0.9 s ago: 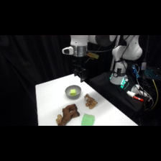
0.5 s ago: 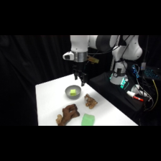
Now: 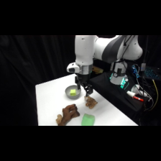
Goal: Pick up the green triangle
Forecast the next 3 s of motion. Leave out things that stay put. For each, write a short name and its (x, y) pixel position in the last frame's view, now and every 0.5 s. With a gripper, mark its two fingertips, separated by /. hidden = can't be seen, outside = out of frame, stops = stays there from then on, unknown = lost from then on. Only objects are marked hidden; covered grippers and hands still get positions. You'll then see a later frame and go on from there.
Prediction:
green triangular block: (88, 120) (88, 120) (88, 120) (88, 121) (88, 119) (86, 111) (83, 104)
gripper: (79, 89)/(87, 96) (82, 99)/(92, 106) (84, 110)/(93, 117) (84, 117)/(93, 125) (86, 119)/(90, 121) (86, 112)/(86, 112) (83, 105)/(83, 105)

